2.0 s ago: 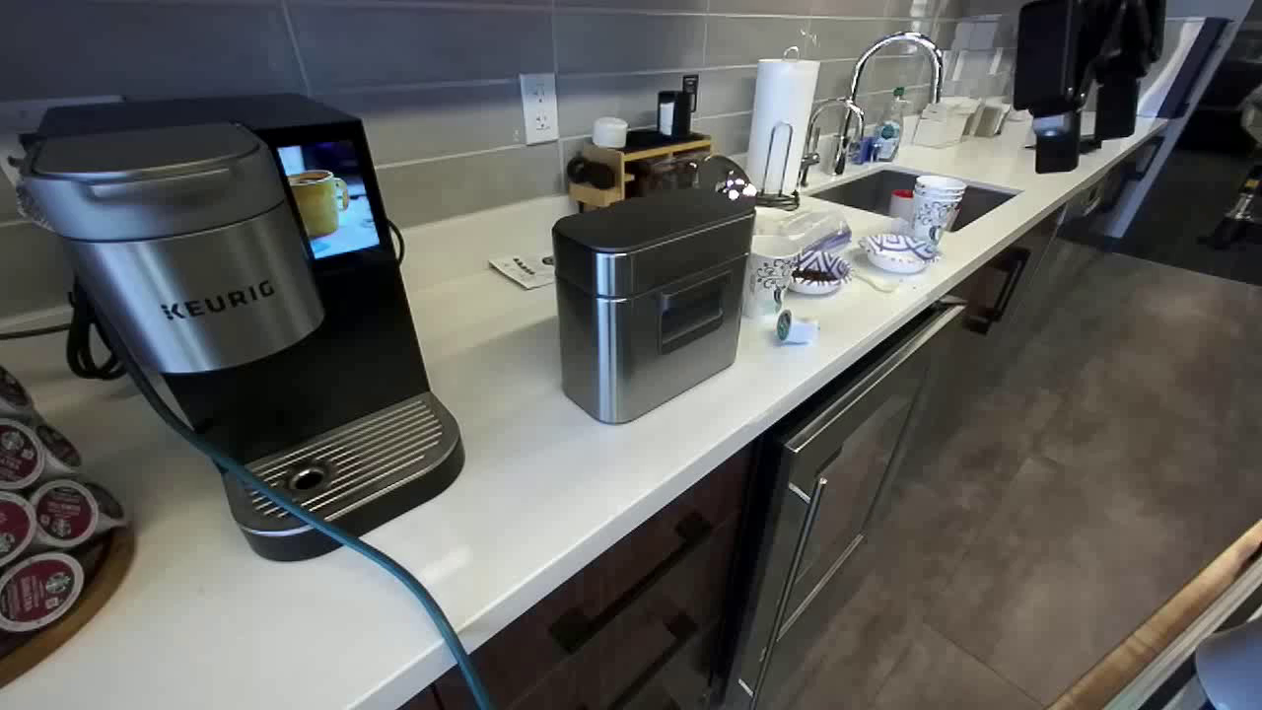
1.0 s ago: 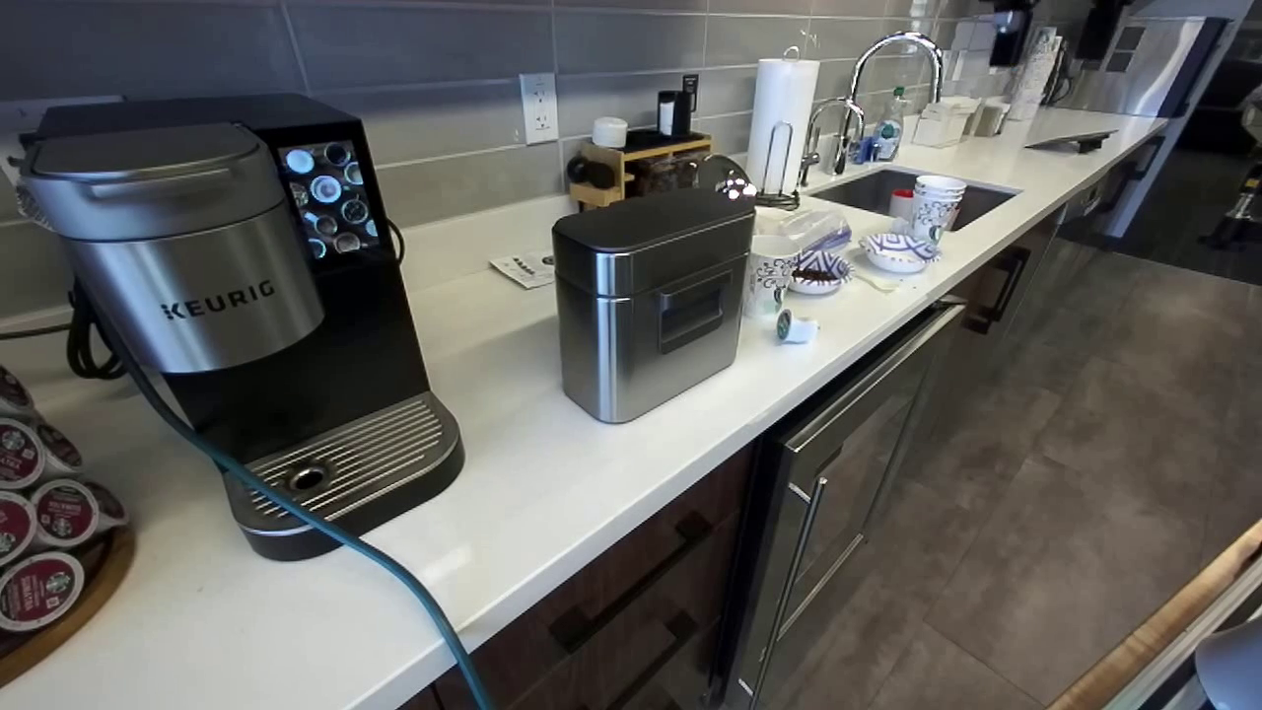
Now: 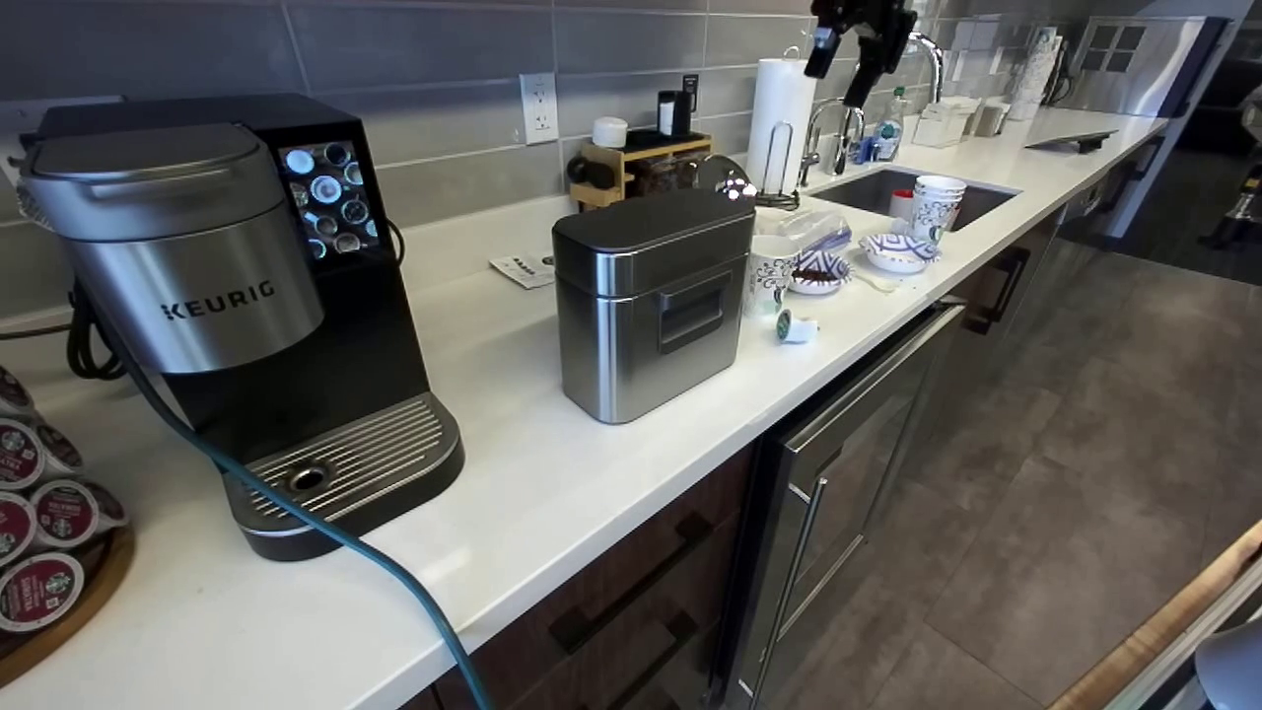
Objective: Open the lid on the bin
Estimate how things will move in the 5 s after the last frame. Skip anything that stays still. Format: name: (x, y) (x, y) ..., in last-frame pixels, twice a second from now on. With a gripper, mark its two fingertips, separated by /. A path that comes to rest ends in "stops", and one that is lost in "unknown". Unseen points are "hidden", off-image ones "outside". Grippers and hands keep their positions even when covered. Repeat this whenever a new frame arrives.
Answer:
gripper: (851, 107)/(816, 81) (824, 113)/(789, 87) (776, 103)/(750, 83) (680, 110)/(666, 81) (651, 143)/(639, 99) (639, 170)/(626, 123) (638, 194)/(624, 150) (630, 199)/(616, 157) (627, 203)/(615, 160) (630, 195)/(617, 149) (619, 167)/(604, 112)

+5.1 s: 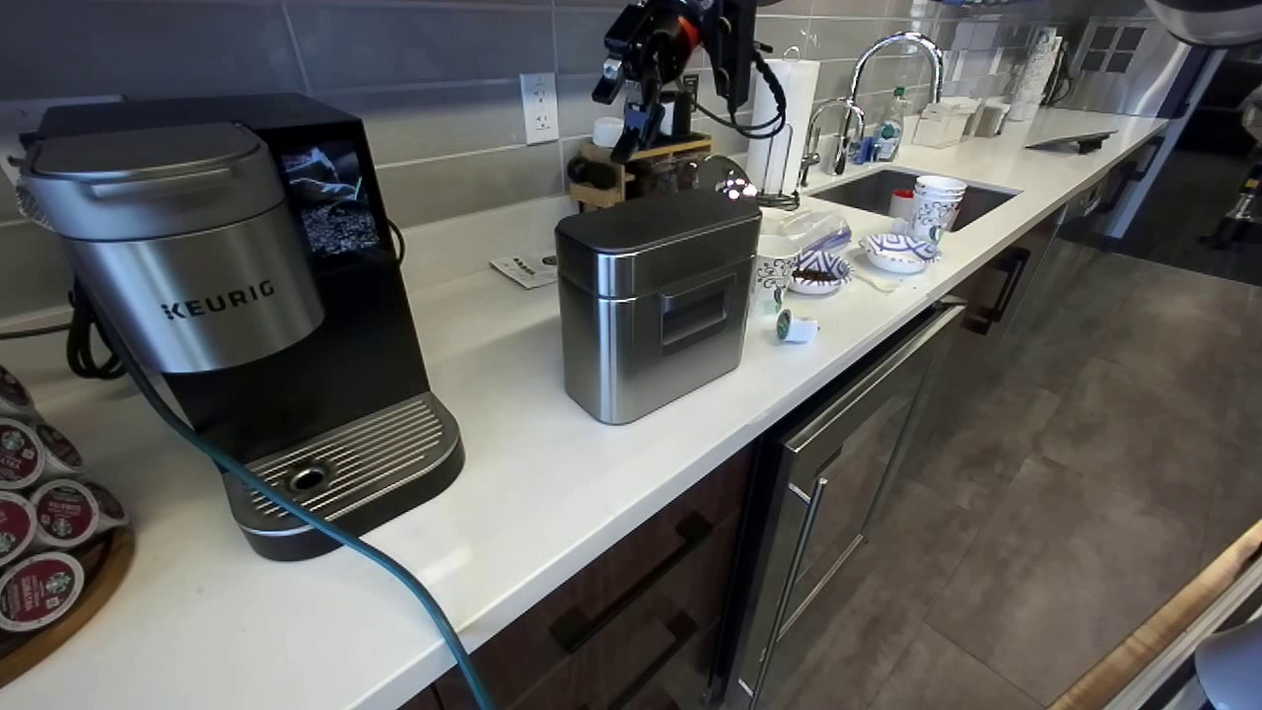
stainless steel bin lid: (659, 219) (659, 219) (659, 219) (659, 219) (659, 219) (665, 221) (665, 219) (665, 212) (668, 199) (672, 191) (676, 187)
gripper: (618, 164)/(603, 108) (625, 177)/(612, 132) (621, 190)/(614, 156) (622, 200)/(615, 167) (627, 206)/(621, 170) (635, 209)/(629, 171) (635, 204)/(625, 162) (633, 190)/(624, 139) (643, 174)/(637, 112) (648, 163)/(642, 93) (648, 147)/(639, 71)

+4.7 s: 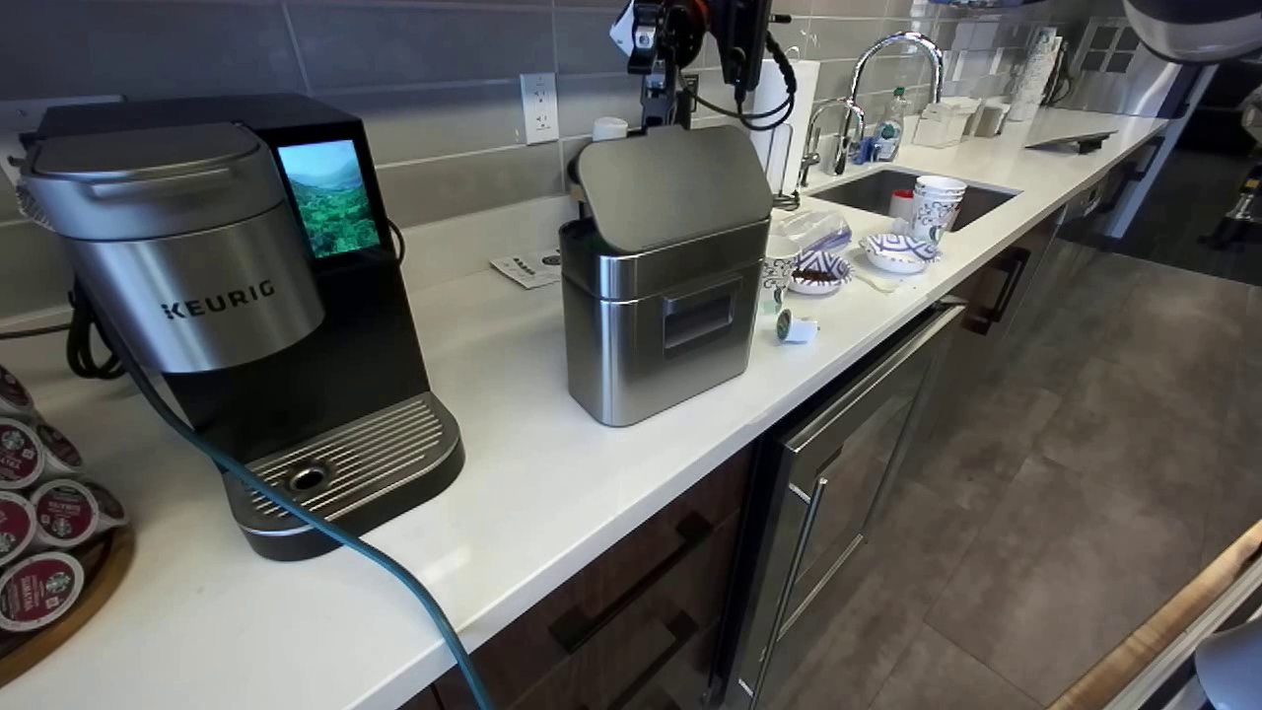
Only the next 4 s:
stainless steel bin lid: (674, 187) (677, 186) (679, 184) (682, 183) (689, 180) (699, 181) (706, 183) stops
gripper: (647, 155)/(641, 81) (649, 144)/(639, 67) (653, 142)/(639, 64) (652, 129)/(634, 51) (676, 136)/(655, 59) (702, 121)/(681, 38) (711, 122)/(690, 34) (721, 124)/(700, 40) (695, 124)/(677, 67)

